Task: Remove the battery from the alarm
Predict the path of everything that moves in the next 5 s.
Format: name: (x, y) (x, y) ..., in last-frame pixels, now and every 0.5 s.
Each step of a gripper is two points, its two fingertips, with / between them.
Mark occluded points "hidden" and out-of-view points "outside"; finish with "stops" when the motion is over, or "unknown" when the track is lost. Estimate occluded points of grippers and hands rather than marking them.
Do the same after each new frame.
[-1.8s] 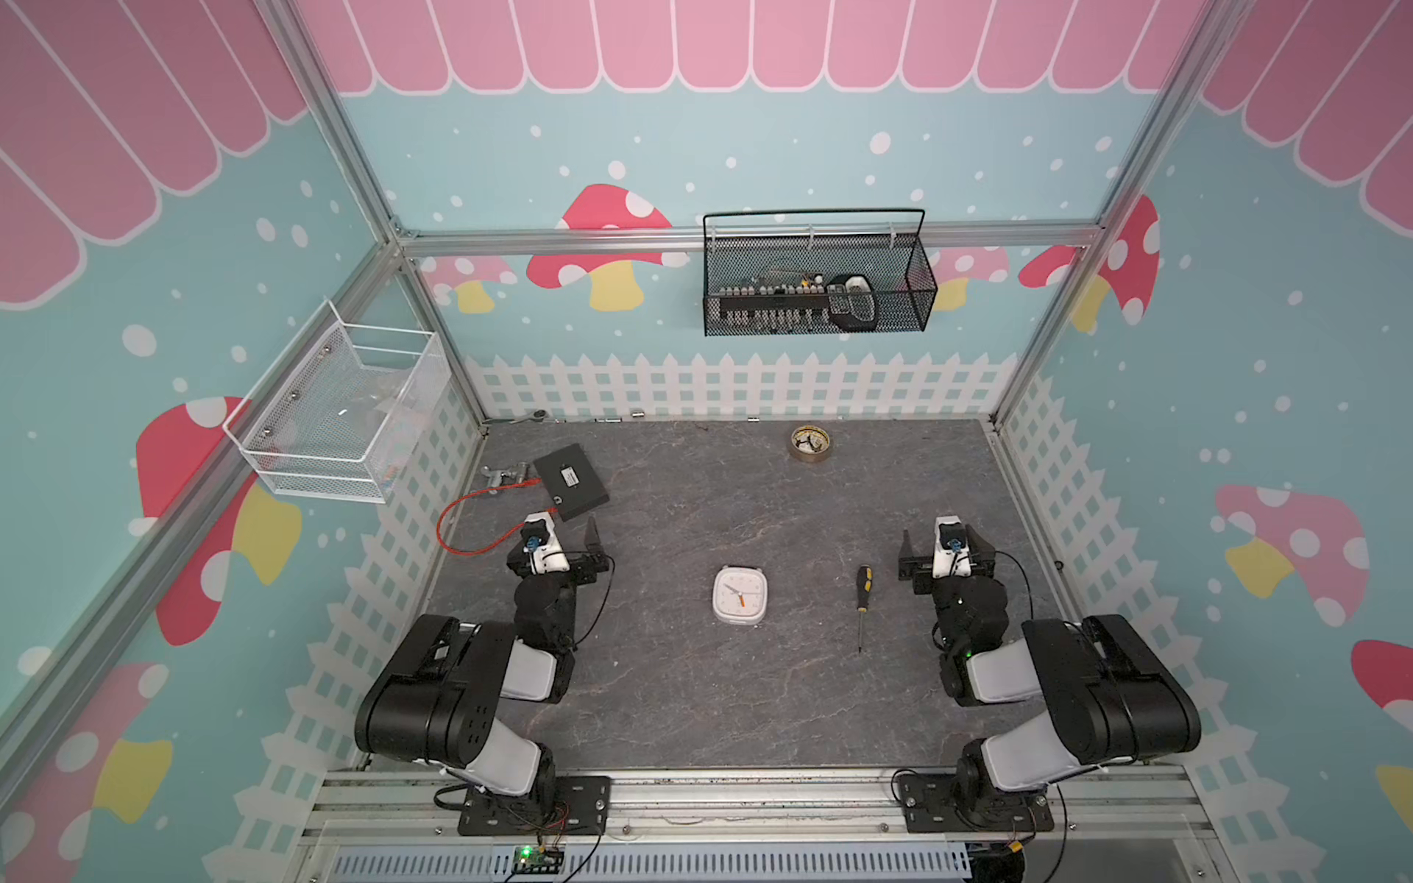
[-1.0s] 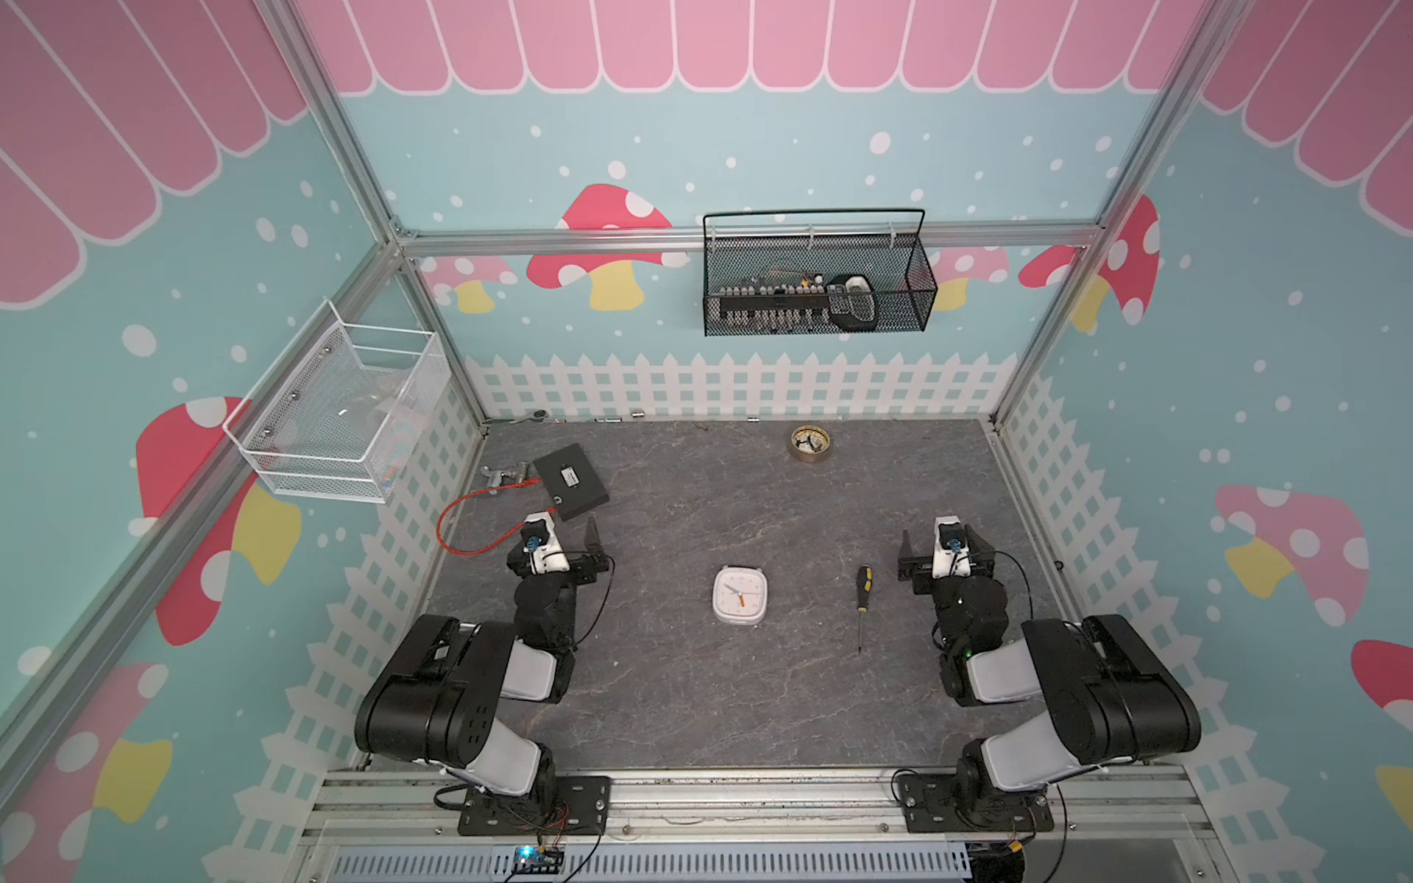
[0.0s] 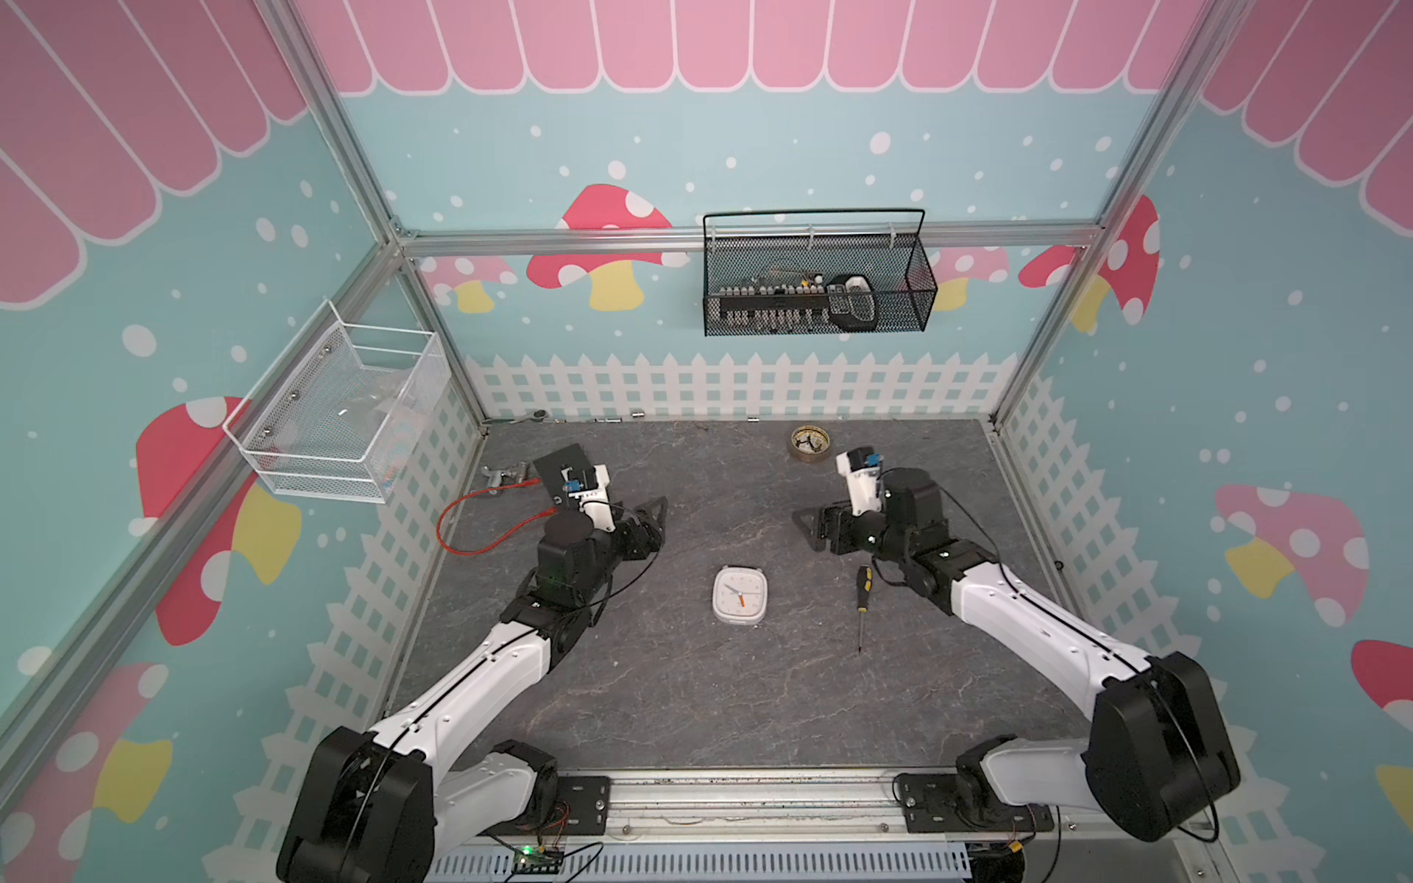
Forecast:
white alarm clock: (740, 594) (740, 594) (735, 591) (737, 595) (749, 619) (756, 639) (757, 645) (750, 639) (745, 634) (749, 568) (746, 551)
robot's left gripper: (624, 505)/(665, 500) (675, 588)/(703, 576) (695, 600)/(717, 586) (705, 603)/(727, 589) (725, 602)/(741, 591) (733, 612)/(746, 602) (715, 623)/(733, 611) (719, 653)/(738, 639) (730, 654)/(742, 644) (729, 579)/(746, 576) (730, 575)/(752, 583)
robot's right gripper: (797, 512)/(834, 506) (753, 594)/(777, 591) (754, 594)/(765, 594) (757, 579)/(759, 579) (761, 597)/(763, 597) (759, 597)/(765, 597) (773, 594)/(800, 595) (777, 646)/(787, 647) (765, 638)/(774, 638) (780, 598)/(807, 598) (864, 565)/(899, 568)

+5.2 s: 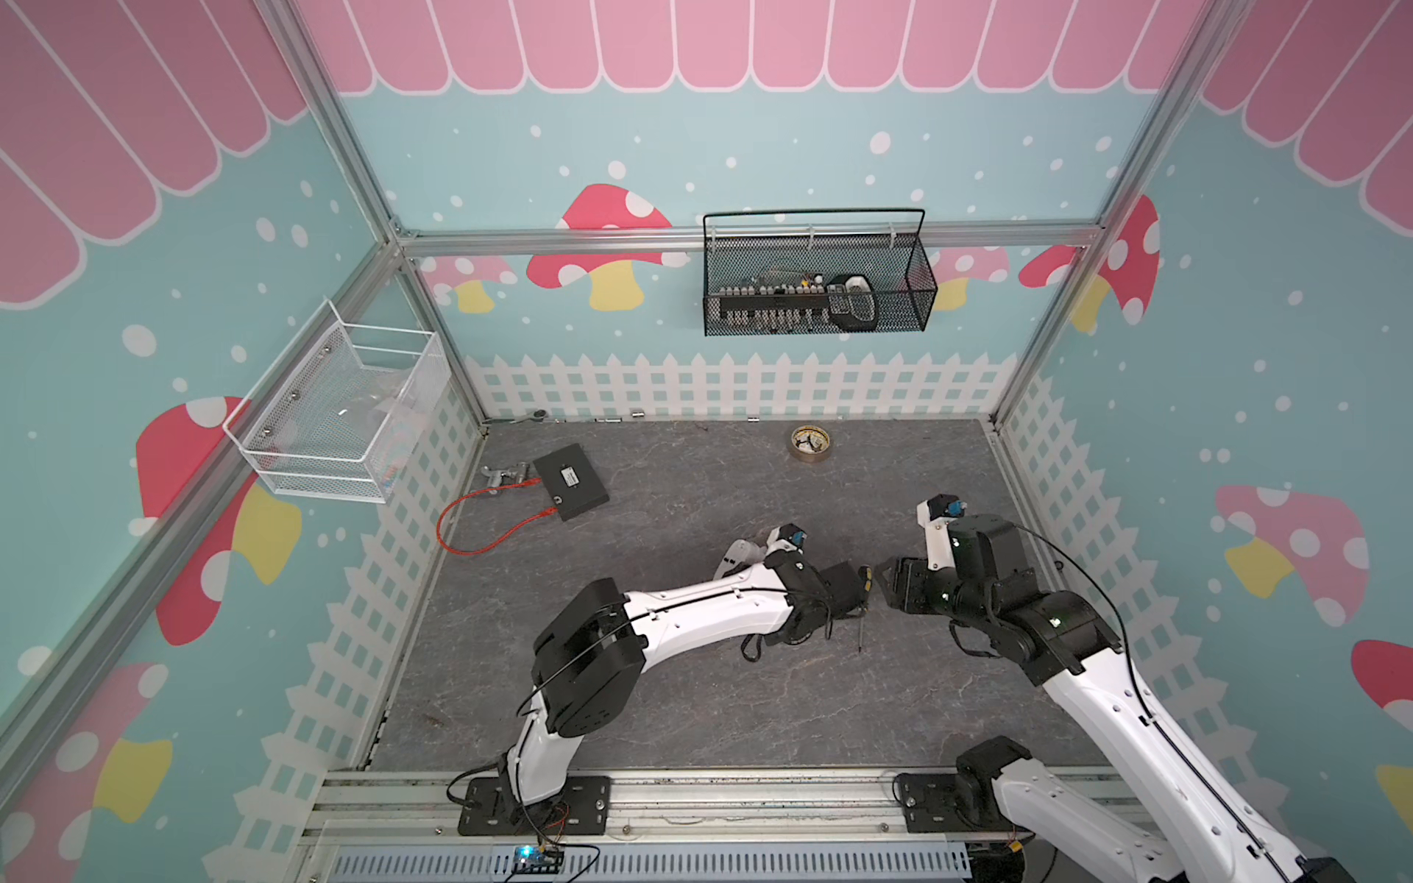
white alarm clock: (742, 567) (739, 594) (747, 596) (749, 597) (751, 598) stops
robot's left gripper: (727, 577)/(746, 588) (727, 602)/(740, 615) (732, 607)/(753, 625) (755, 608)/(790, 632) (688, 539)/(712, 540) (697, 587)/(708, 587) (724, 620)/(734, 617) (728, 617)/(742, 613) (727, 604)/(748, 599) stops
robot's right gripper: (877, 570)/(913, 572) (889, 574)/(926, 575) (890, 576)/(927, 576) (888, 576)/(926, 577) (825, 640)/(827, 640) (795, 560)/(797, 560) (782, 567)/(783, 567) (778, 592)/(779, 592) (783, 606)/(784, 606) (778, 588)/(795, 587) (771, 608)/(786, 611)

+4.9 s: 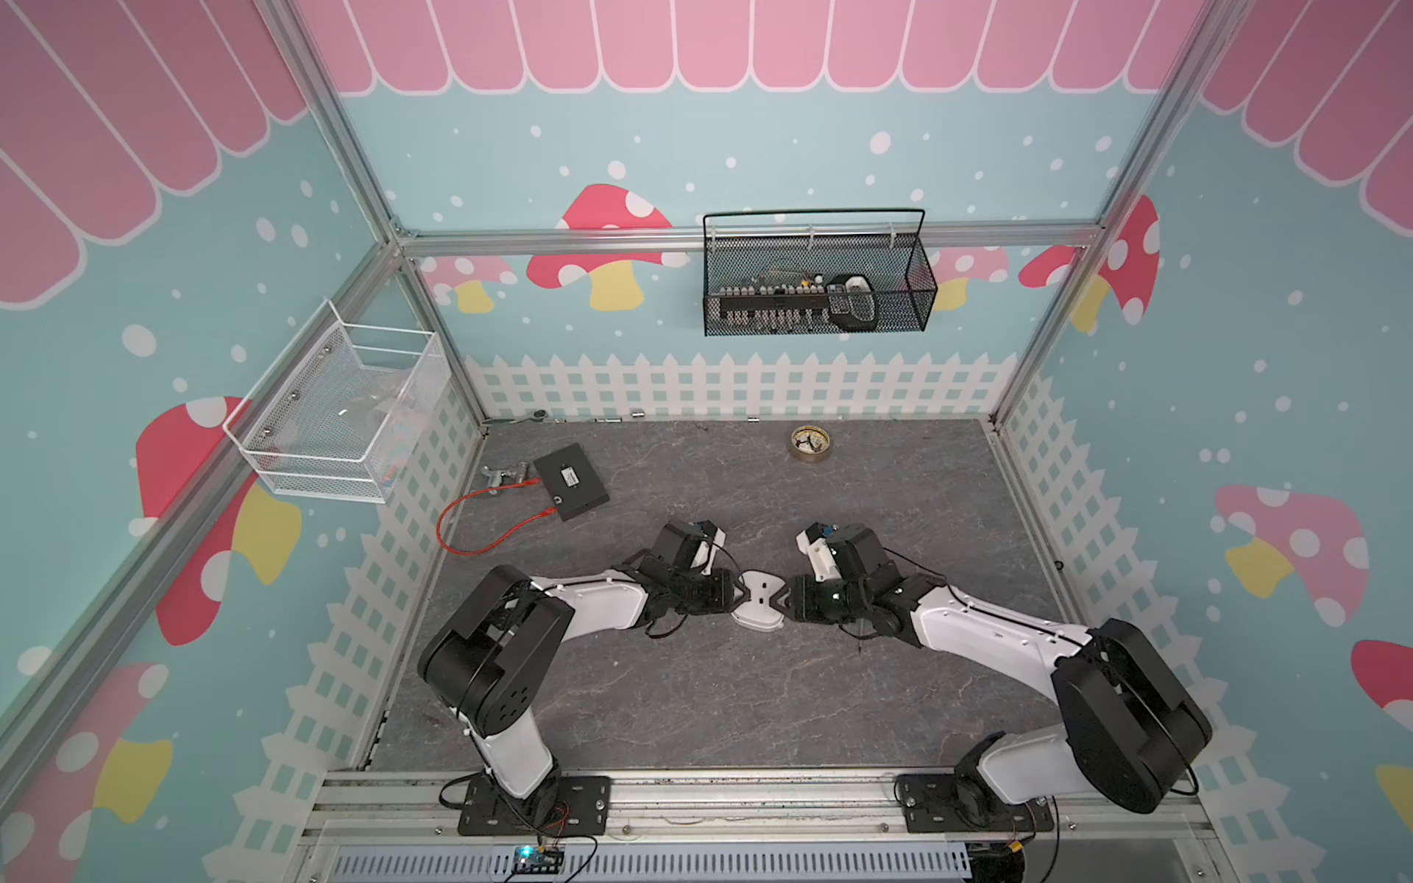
robot's left gripper: (732, 598)/(749, 596) (732, 598)/(748, 596) (732, 598)/(748, 596) (732, 598)/(748, 597) (731, 598)/(747, 597) (731, 598)/(746, 596) (730, 597)/(746, 595) (730, 595)/(745, 593) (736, 600)/(751, 599) (711, 605)/(742, 600) (696, 599)/(726, 593)
robot's right gripper: (770, 601)/(785, 603) (768, 604)/(782, 608) (768, 594)/(782, 597) (769, 596)/(784, 600) (768, 601)/(783, 604) (764, 598)/(779, 601) (762, 594)/(776, 598) (759, 584)/(771, 589) (758, 564)/(771, 568) (782, 583)/(793, 584) (755, 583)/(766, 582)

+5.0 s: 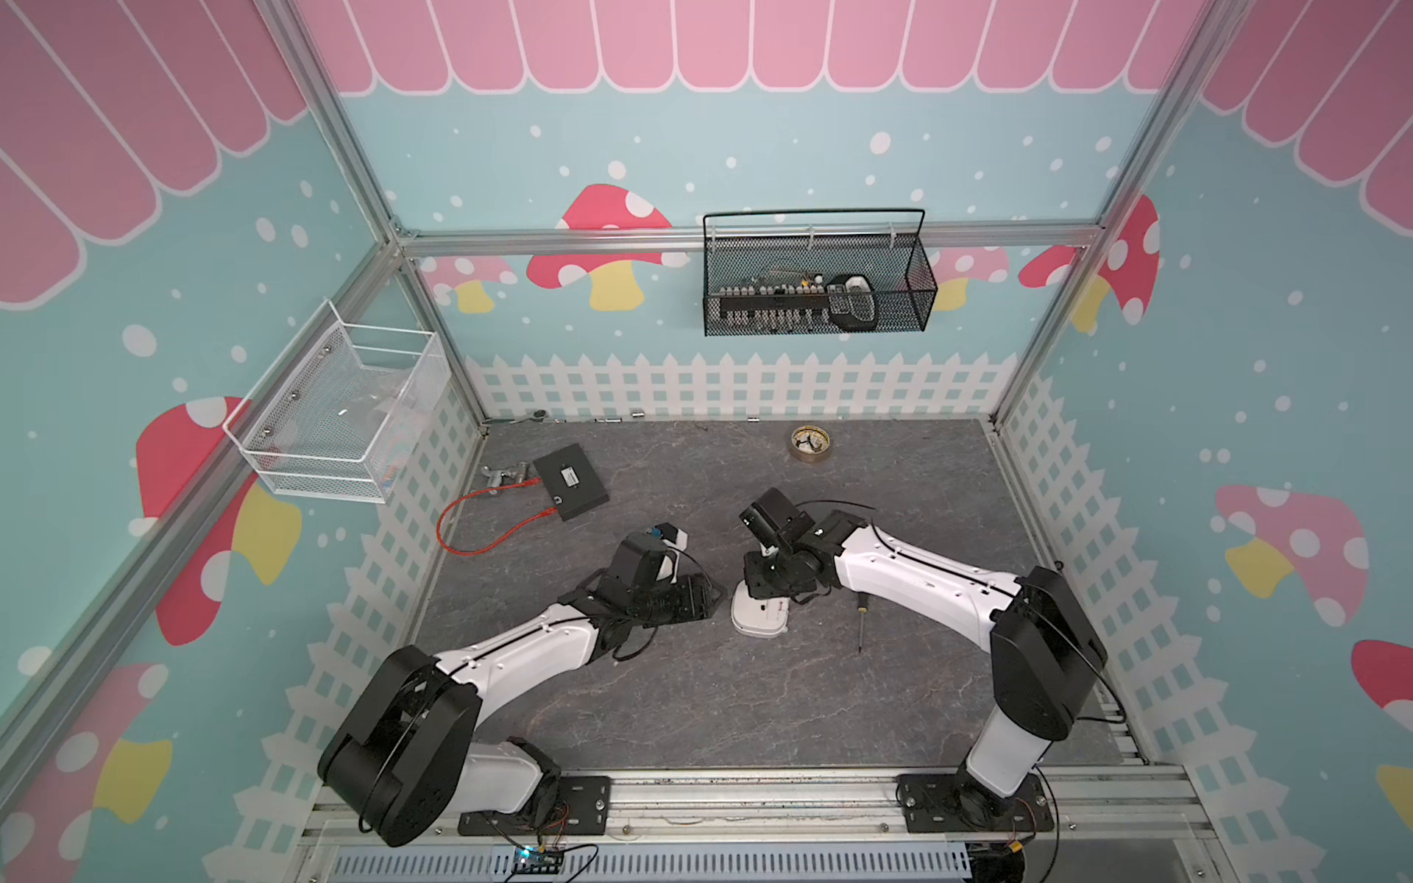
small white battery cover: (773, 607) (773, 607) (773, 607) (773, 607) (773, 610) (776, 611) (810, 605) (818, 598) stops
robot's left gripper: (696, 599)/(726, 593) (686, 597)/(715, 591) (687, 598)/(716, 591) (688, 597)/(716, 591) (688, 597)/(716, 591) (687, 597)/(715, 591) (687, 597)/(714, 591) (685, 596)/(712, 590) (683, 597)/(711, 590) (695, 605)/(719, 600) (730, 650)/(736, 648)
robot's right gripper: (755, 583)/(766, 582) (762, 601)/(774, 601) (763, 595)/(774, 594) (768, 596)/(778, 596) (767, 600)/(777, 599) (769, 598)/(771, 598) (789, 581)/(791, 581) (822, 583)/(823, 584) (804, 578)/(820, 582) (825, 567)/(827, 567) (784, 544)/(785, 544)

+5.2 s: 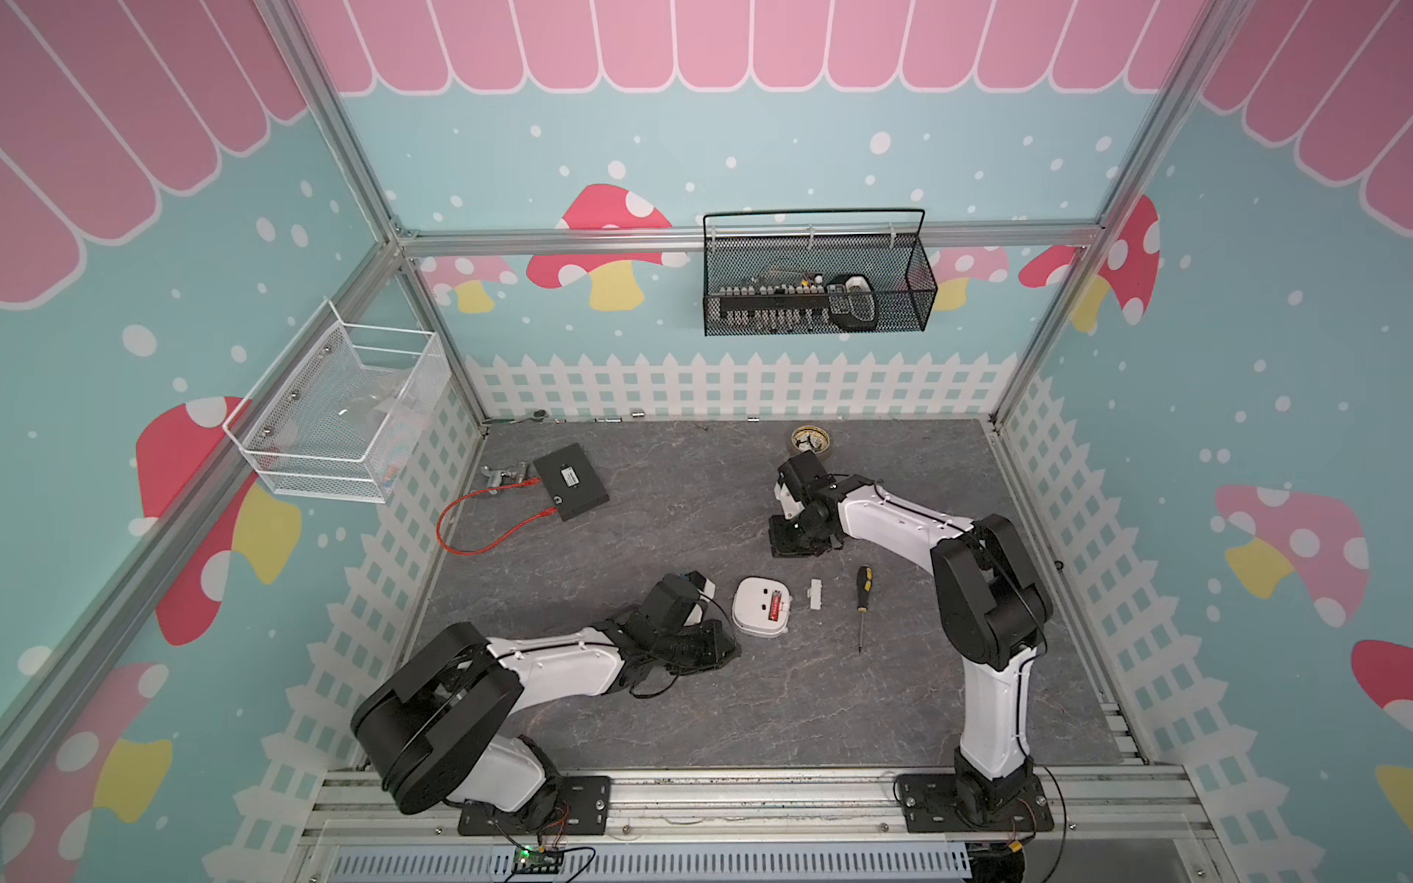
black and yellow screwdriver: (863, 600) (863, 600) (863, 600) (863, 600) (863, 600) (863, 600) (860, 591) (846, 554) (826, 554) (825, 542) (811, 529)
robot's left gripper: (734, 652)/(740, 650) (754, 636)/(760, 635) (737, 621)/(742, 619) (715, 609)/(739, 601) (683, 584)/(712, 576) (678, 590)/(707, 582) (677, 592)/(706, 583) (726, 567)/(755, 570) (798, 556)/(828, 572) (807, 570)/(822, 578) (814, 573)/(816, 575)
robot's right gripper: (778, 550)/(780, 550) (775, 567)/(777, 567) (779, 572)/(780, 572) (787, 563)/(800, 562) (848, 584)/(869, 587) (854, 580)/(878, 584) (853, 565)/(857, 565) (857, 524)/(861, 527) (843, 513)/(846, 517) stops

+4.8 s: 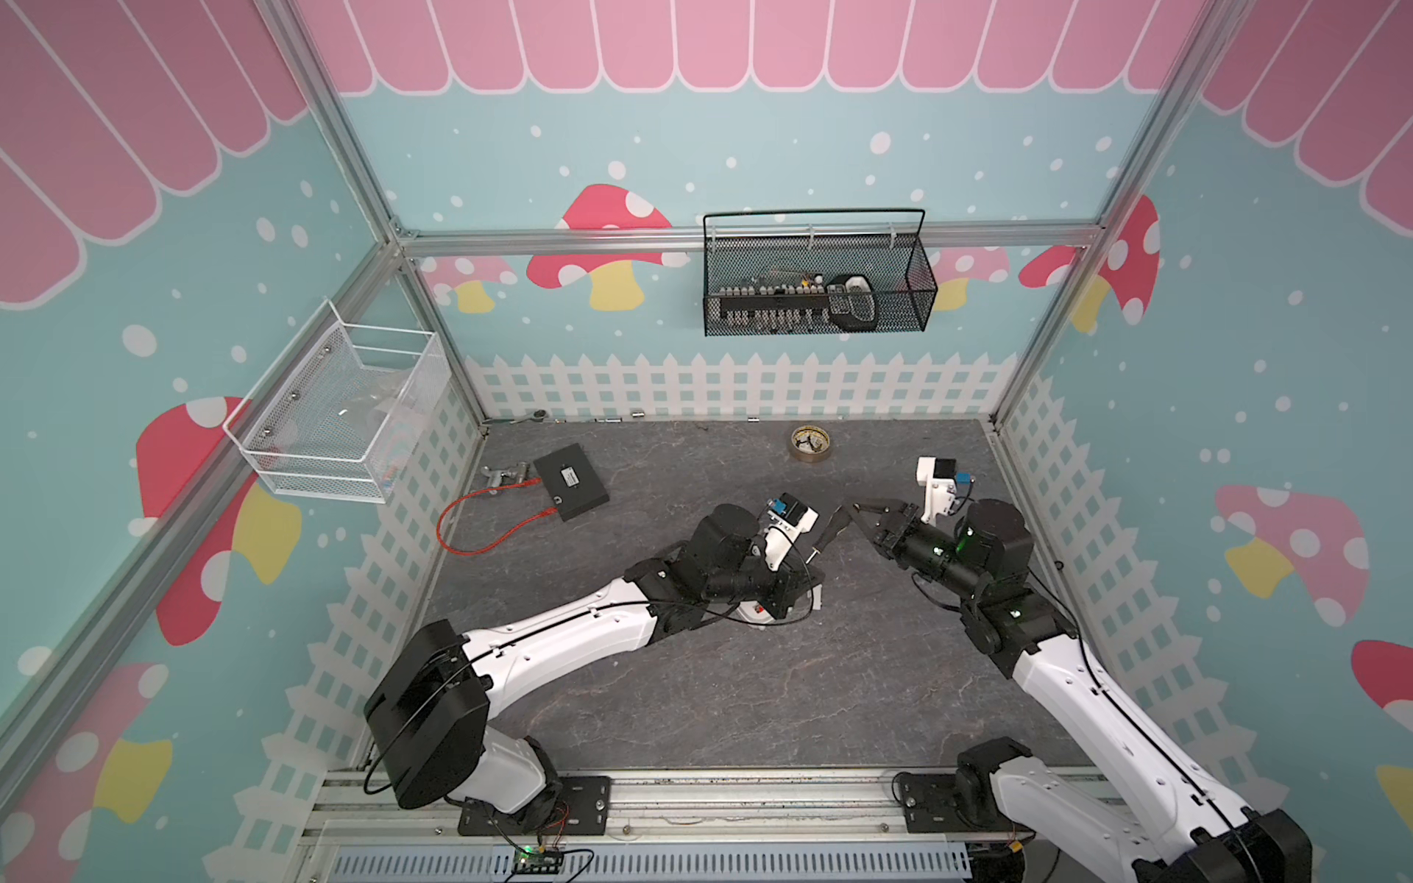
black and yellow screwdriver: (823, 539) (796, 517) (782, 506) (785, 523) (784, 529) (784, 530) (784, 530) (784, 530) (784, 530) (796, 514) (817, 500)
robot's left gripper: (818, 573)/(820, 575) (761, 535)/(763, 537) (752, 515)/(753, 518) (749, 536)/(749, 539) (755, 538)/(755, 541) (756, 538)/(756, 542) (756, 538)/(756, 542) (755, 538)/(756, 541) (753, 538)/(754, 541) (742, 494)/(755, 547) (689, 484)/(705, 502)
robot's right gripper: (845, 502)/(848, 506) (848, 489)/(861, 494) (821, 499)/(834, 494) (807, 528)/(817, 513) (784, 540)/(793, 525) (771, 539)/(779, 526) (770, 533)/(777, 521) (769, 534)/(775, 524) (769, 535)/(772, 530) (771, 535)/(775, 530) (812, 495)/(819, 492)

